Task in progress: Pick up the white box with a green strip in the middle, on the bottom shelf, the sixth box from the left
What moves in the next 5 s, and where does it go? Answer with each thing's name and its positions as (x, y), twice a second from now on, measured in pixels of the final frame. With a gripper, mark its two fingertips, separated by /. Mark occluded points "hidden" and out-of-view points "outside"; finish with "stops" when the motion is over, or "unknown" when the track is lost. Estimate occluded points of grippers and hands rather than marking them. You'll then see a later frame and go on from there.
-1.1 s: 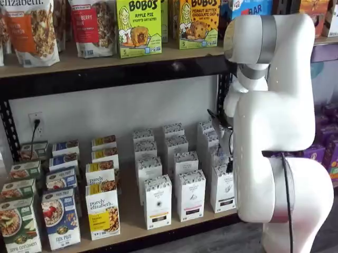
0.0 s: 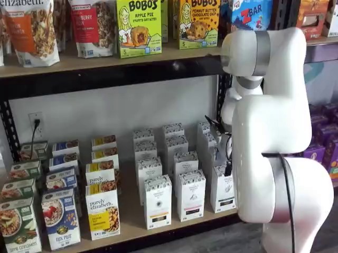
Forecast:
white box with green strip: (224, 189) (224, 189) (224, 189) (224, 189) (224, 189) (224, 189) (225, 189) (227, 189) (231, 190) stops
robot gripper: (227, 176)/(223, 166) (227, 179)/(223, 169) (226, 182)/(223, 172) (226, 184)/(223, 174) (226, 186)/(223, 176) (225, 185)/(222, 177) (225, 185)/(222, 177) (227, 186)/(225, 178) (232, 186)/(229, 178) stops

